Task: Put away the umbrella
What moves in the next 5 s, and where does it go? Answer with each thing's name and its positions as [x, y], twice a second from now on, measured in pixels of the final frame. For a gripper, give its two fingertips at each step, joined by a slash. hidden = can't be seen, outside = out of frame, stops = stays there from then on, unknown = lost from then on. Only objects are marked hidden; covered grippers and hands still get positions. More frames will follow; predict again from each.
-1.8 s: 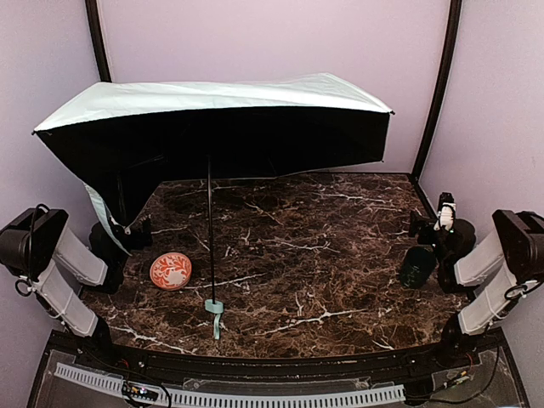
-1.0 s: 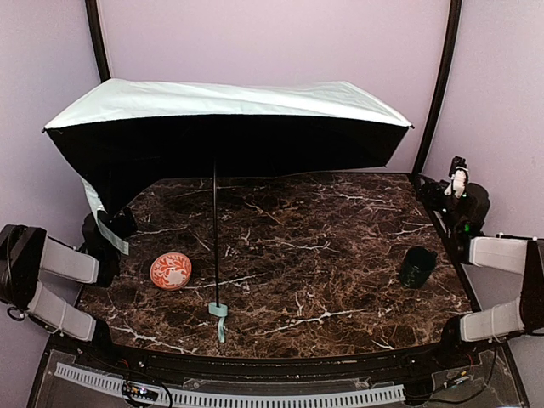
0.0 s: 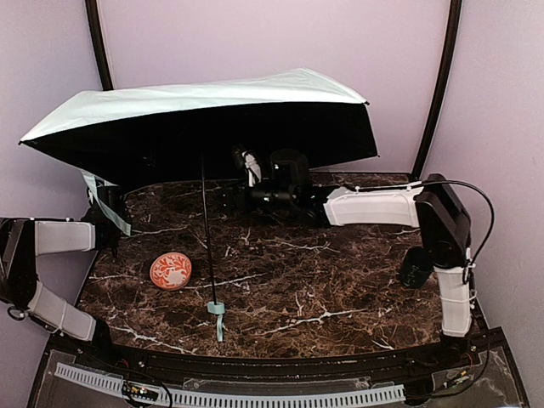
mint and black umbrella: [202, 157] [226, 115] [250, 73] [263, 82] [267, 103] [263, 105] [262, 109] [276, 101] [282, 99] [281, 102] [279, 106]
robot's left gripper: [91, 222]/[118, 210] [96, 219]/[122, 209] [139, 215]/[166, 212] [245, 247]/[270, 267] [271, 204]/[293, 220] [278, 221]/[289, 228] [285, 244]/[286, 244] [292, 249]/[292, 249] [297, 258]/[297, 259] stops
robot's right gripper: [206, 200]/[224, 190] [203, 198]/[204, 198] [259, 133]/[261, 133] [273, 142]/[275, 142] [267, 172]/[269, 172] [265, 172]/[267, 172] [264, 143]/[298, 136] [291, 119]/[309, 121] [280, 89]/[292, 95] [282, 89]/[287, 91] [281, 91]/[283, 92]

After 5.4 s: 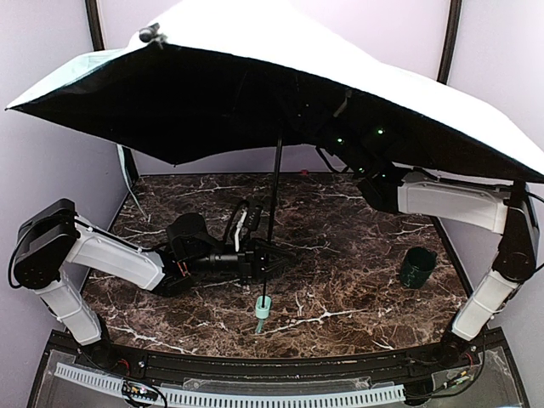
mint and black umbrella: [276, 110] [276, 115] [274, 161] [275, 183] [286, 148] [286, 162] [285, 166] [339, 155] [363, 187] [329, 225] [301, 239]
robot's left gripper: [294, 257]/[294, 257] [294, 256]/[294, 257] [280, 247]/[281, 248] [279, 253]/[279, 254] [284, 253]/[285, 255] [278, 233]/[279, 236] [277, 234]/[281, 246] [244, 230]/[256, 251] [161, 184]/[185, 185] [216, 146]/[229, 169] [241, 146]/[248, 164]
robot's right gripper: [278, 91]/[285, 92] [278, 92]/[283, 93] [277, 96]/[280, 95] [278, 113]/[283, 112] [268, 138]/[275, 134] [252, 192]/[257, 188] [257, 190]/[261, 187] [327, 135]/[328, 134] [330, 145]/[331, 144] [263, 216]/[263, 213] [233, 231]/[233, 228]

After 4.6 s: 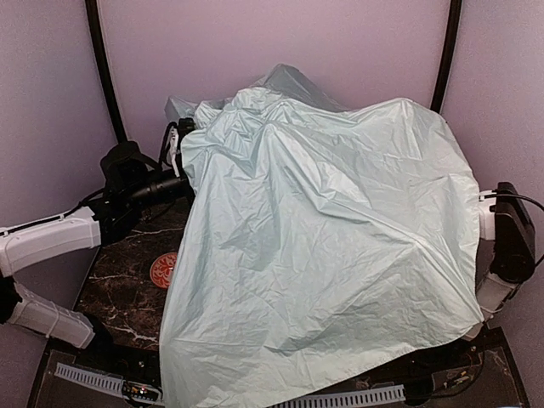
mint and black umbrella: [316, 234] [295, 241] [299, 232] [310, 236] [326, 229] [333, 234] [359, 224] [346, 205] [302, 188] [292, 192] [286, 215]
robot's left gripper: [227, 154]/[240, 177] [244, 153]/[247, 163] [236, 163]/[237, 163] [256, 167]/[257, 167] [269, 158]/[271, 162] [211, 133]/[227, 171] [264, 122]/[278, 158] [273, 148]/[274, 151] [244, 140]/[245, 141] [246, 151]/[246, 152] [283, 184]/[283, 185]
robot's right gripper: [249, 225]/[250, 223] [233, 234]/[233, 227] [273, 229]/[277, 212] [270, 200]/[282, 172] [271, 169]/[272, 167] [283, 175]/[284, 172] [258, 175]/[259, 172] [262, 196]/[266, 173] [323, 231]/[332, 197] [368, 187]/[382, 145] [296, 200]/[302, 160]

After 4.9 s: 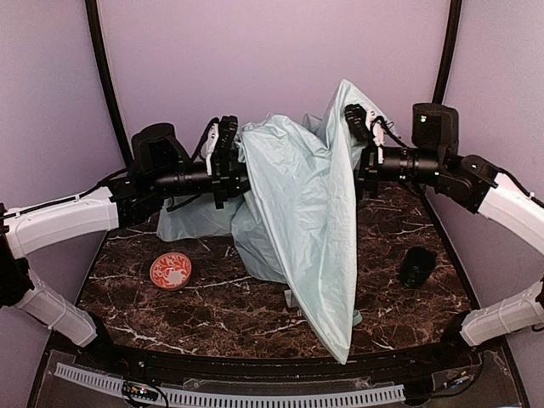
mint and black umbrella: [285, 208] [293, 242] [293, 246] [293, 259] [293, 259] [297, 259] [295, 193] [293, 180] [295, 199] [319, 206] [337, 192]
robot's left gripper: [270, 171]/[270, 172] [290, 194]/[291, 197] [261, 203]/[278, 211] [226, 193]/[250, 202] [264, 223]/[284, 249] [278, 251]/[298, 279] [216, 155]/[246, 180] [196, 153]/[223, 174] [236, 183]/[236, 183] [267, 171]/[267, 171] [243, 181]/[266, 191]
robot's right gripper: [316, 183]/[325, 145] [280, 210]/[284, 189] [290, 219]/[301, 207] [309, 212]/[332, 200] [331, 291]/[346, 284] [329, 295]/[330, 294] [329, 229]/[330, 228] [352, 197]/[352, 195] [333, 220]/[333, 218] [321, 247]/[322, 246] [335, 228]/[336, 227]

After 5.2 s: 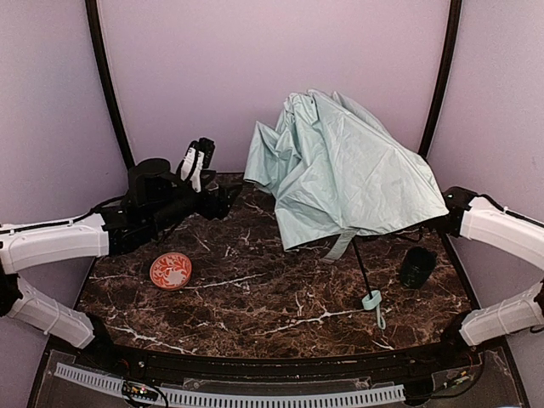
mint and black umbrella: [340, 180] [340, 180] [345, 190] [317, 183] [330, 177] [323, 178] [333, 169] [325, 170] [325, 170] [323, 172] [318, 177]
robot's left gripper: [217, 174]/[243, 188] [285, 189]/[302, 214] [296, 187]/[297, 188] [262, 142]/[262, 142] [283, 175]/[293, 186] [228, 148]/[250, 168] [243, 150]/[265, 183] [305, 178]/[324, 197] [308, 179]/[325, 190] [312, 206]/[313, 206] [275, 188]/[275, 188]
robot's right gripper: [337, 225]/[338, 225] [333, 227]/[334, 226] [339, 226]/[340, 225] [350, 220]/[351, 219] [350, 205]/[351, 204] [351, 201]/[353, 200] [356, 188]/[358, 188] [348, 195]/[350, 194] [346, 198]/[348, 197] [343, 193]/[345, 192] [325, 205]/[326, 204]

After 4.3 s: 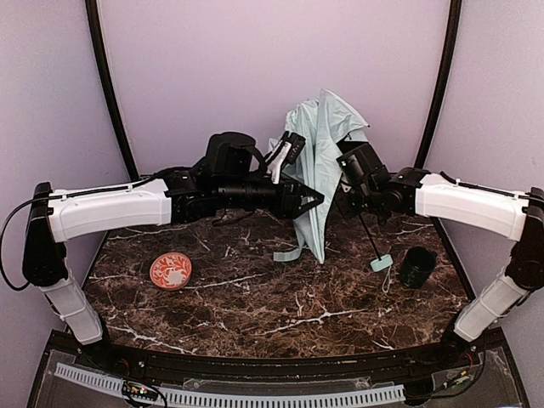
mint and black umbrella: [325, 170] [320, 175] [316, 179] [322, 203] [314, 232] [299, 235] [295, 250] [293, 257] [293, 256] [292, 254] [291, 251]
robot's left gripper: [309, 191]/[321, 197] [297, 208]/[298, 208] [279, 189]/[279, 189] [270, 214]/[271, 215] [243, 201]/[243, 202] [232, 209]/[232, 210] [238, 209]/[253, 231] [232, 205]/[247, 220] [232, 237]/[240, 245] [230, 238]/[239, 246] [218, 236]/[235, 252]
robot's right gripper: [345, 195]/[347, 194] [332, 197]/[334, 196] [317, 203]/[318, 202] [322, 237]/[340, 211] [359, 228]/[361, 194] [348, 173]/[362, 160] [336, 210]/[358, 210] [343, 220]/[367, 219] [341, 209]/[363, 209] [323, 204]/[344, 207] [331, 162]/[355, 165]

